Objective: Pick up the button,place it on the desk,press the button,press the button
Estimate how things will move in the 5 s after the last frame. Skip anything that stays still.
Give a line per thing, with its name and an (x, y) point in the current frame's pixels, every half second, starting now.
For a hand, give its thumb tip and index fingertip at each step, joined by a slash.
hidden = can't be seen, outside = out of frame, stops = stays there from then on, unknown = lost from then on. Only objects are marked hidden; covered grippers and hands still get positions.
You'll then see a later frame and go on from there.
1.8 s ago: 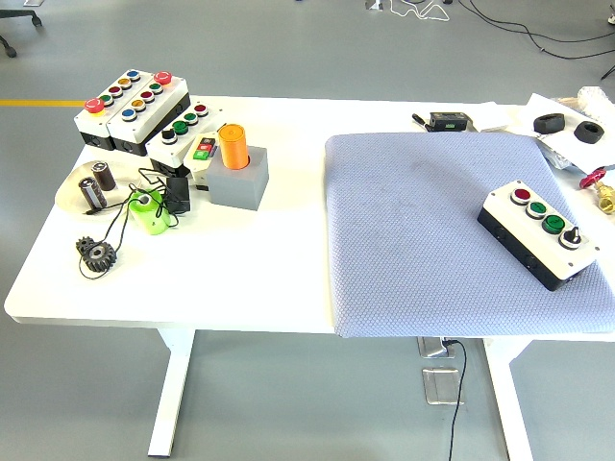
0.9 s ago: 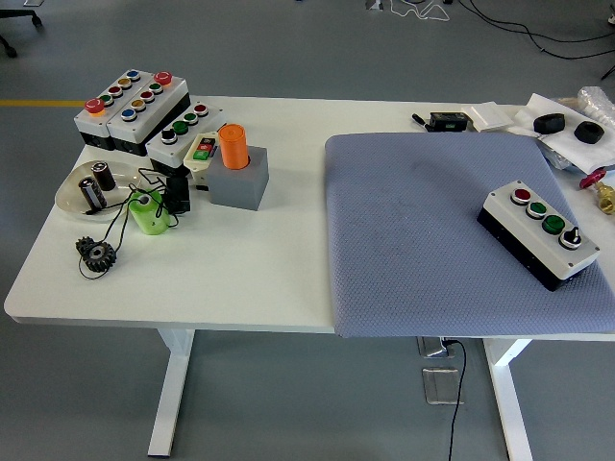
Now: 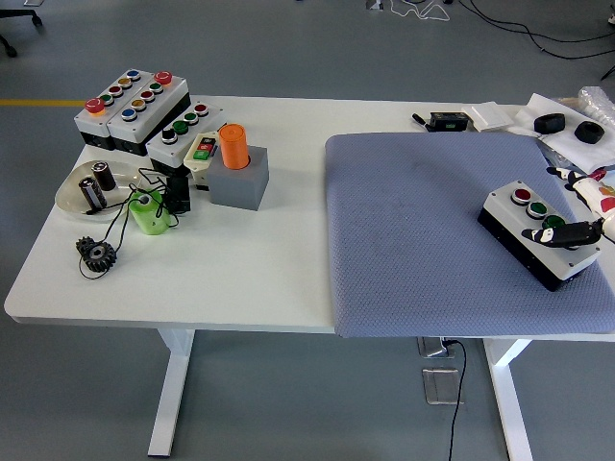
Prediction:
white and black button box with red and green buttons: (538, 234) (538, 234) (540, 234) (546, 230) (544, 202) (484, 197) (446, 248) (458, 253) (467, 256) stops
white five-fingered robot hand: (522, 232)/(547, 170) (521, 247)/(543, 188) (522, 250)/(544, 192) (528, 249)/(551, 193) (530, 224)/(556, 164) (476, 228)/(470, 158) (446, 278)/(415, 215) (458, 282)/(428, 220) (467, 285)/(442, 225) (467, 276)/(444, 213) (450, 230)/(443, 153)

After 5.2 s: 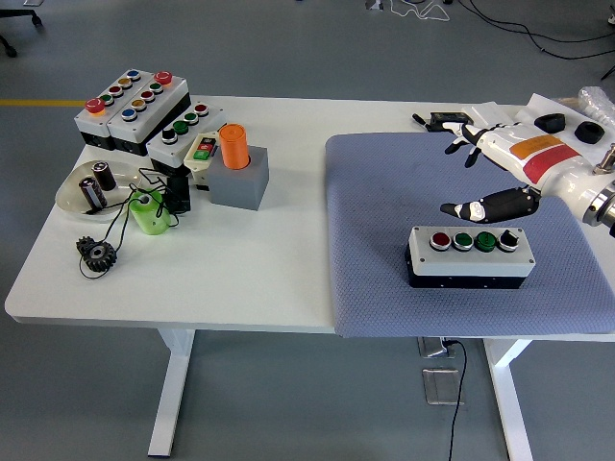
white five-fingered robot hand: (441, 207)/(443, 125) (442, 255)/(441, 231) (444, 256)/(446, 235) (439, 264)/(441, 241) (445, 250)/(446, 230) (457, 251)/(458, 231) (462, 261)/(462, 237) (472, 224)/(471, 202) outside outside outside

